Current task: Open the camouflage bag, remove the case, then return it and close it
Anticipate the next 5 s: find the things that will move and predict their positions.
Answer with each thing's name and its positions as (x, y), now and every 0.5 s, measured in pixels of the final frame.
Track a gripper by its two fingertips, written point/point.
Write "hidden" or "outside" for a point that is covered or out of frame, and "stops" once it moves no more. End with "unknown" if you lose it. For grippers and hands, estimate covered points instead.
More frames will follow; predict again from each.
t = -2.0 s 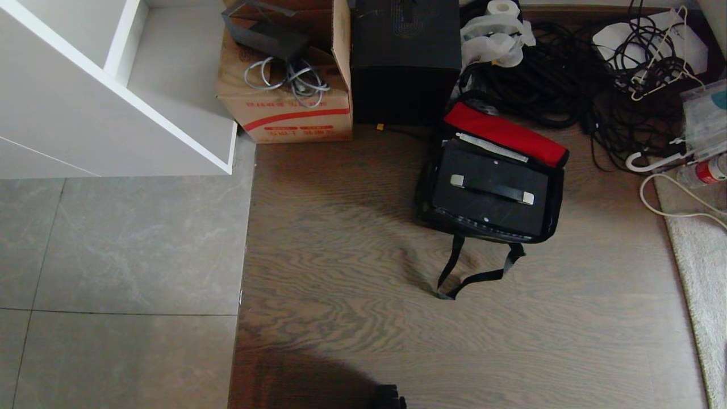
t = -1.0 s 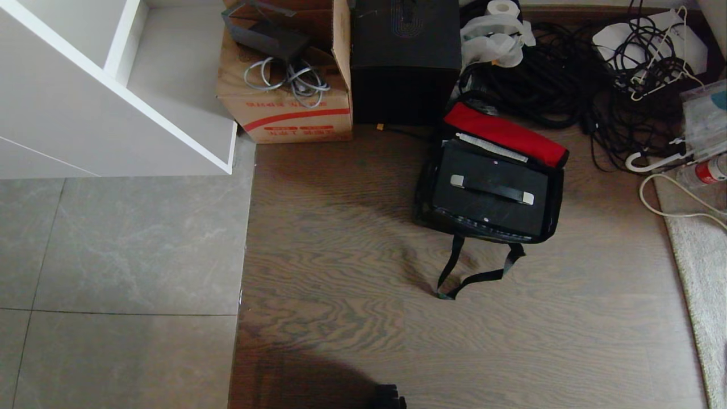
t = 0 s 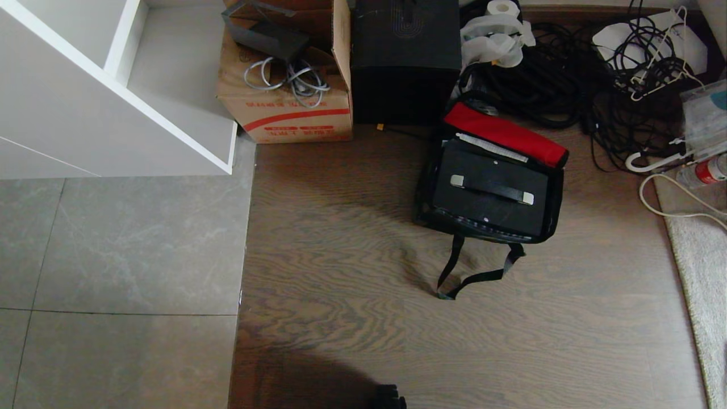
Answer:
dark camouflage bag with red lining: (492, 180) (492, 180) (492, 180) (495, 199) (496, 209) stops
black case with handle: (490, 190) (490, 190) (490, 190) (493, 211) (495, 223) stops

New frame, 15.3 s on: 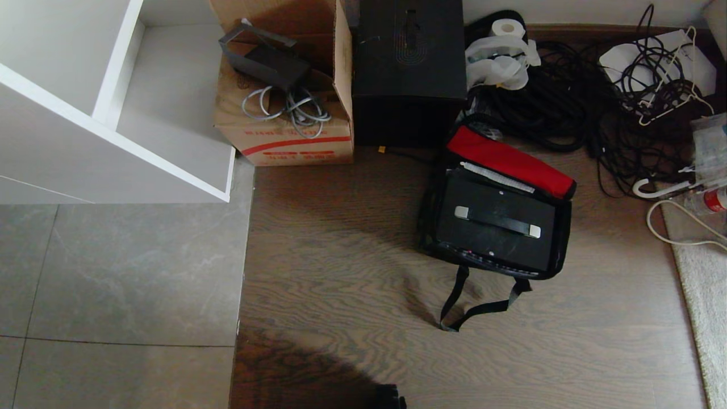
dark camouflage bag with red lining: (496, 209) (496, 209) (496, 209) (496, 209) (496, 209) (496, 209) (496, 209) (481, 217) (475, 217) stops
black case with handle: (495, 223) (495, 223) (495, 223) (495, 223) (495, 223) (495, 223) (495, 223) (477, 225) (469, 224) stops
robot's right gripper: outside (711, 363)/(712, 363) (612, 282)/(613, 282) (569, 222)/(569, 222) (571, 241)/(572, 241) (566, 248)/(567, 248) (555, 254)/(555, 254) (521, 269)/(522, 269) (499, 273)/(500, 273) (502, 264)/(503, 264) (472, 234)/(474, 234)

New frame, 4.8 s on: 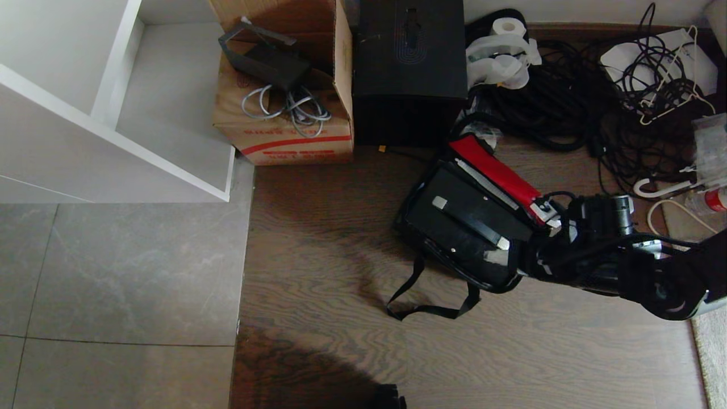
black case with handle: (469, 224) (469, 224) (469, 224) (469, 224) (469, 224) (470, 221) (473, 217) (476, 213) (480, 210) (479, 214) (478, 219)
robot's right gripper: (486, 249)/(486, 249) (456, 234)/(473, 225) (459, 217)/(491, 192) (459, 236)/(498, 211) (454, 233)/(493, 205) (466, 223)/(502, 195) (473, 210)/(511, 186) (492, 195)/(531, 172) (500, 197)/(538, 175) (505, 204)/(535, 185) (507, 203)/(511, 201)

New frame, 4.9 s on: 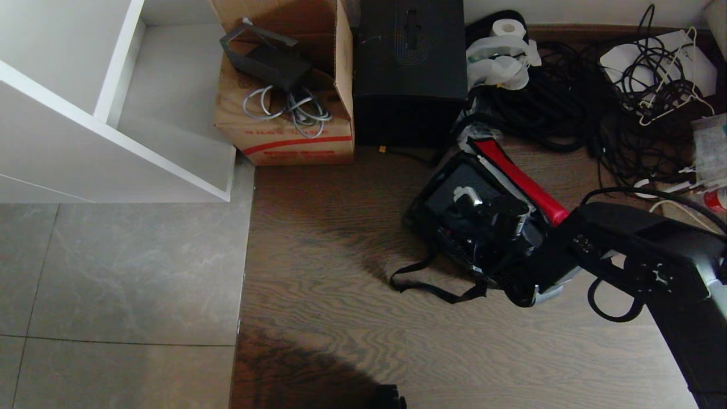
dark camouflage bag with red lining: (484, 217) (481, 220) (476, 214) (478, 214) (480, 214) (477, 213) (474, 215) (471, 216) stops
black case with handle: (478, 218) (475, 221) (473, 211) (477, 209) (481, 207) (479, 207) (474, 211) (470, 214) (470, 214) (470, 212) (473, 203)
robot's right gripper: (507, 204)/(515, 199) (499, 198)/(503, 195) (497, 181)/(502, 178) (502, 170)/(507, 167) (505, 169)/(510, 166) (502, 173)/(507, 170) (496, 184)/(502, 181) (491, 183)/(496, 179) (490, 184)/(496, 181) (488, 185)/(493, 182) (492, 172)/(498, 168)

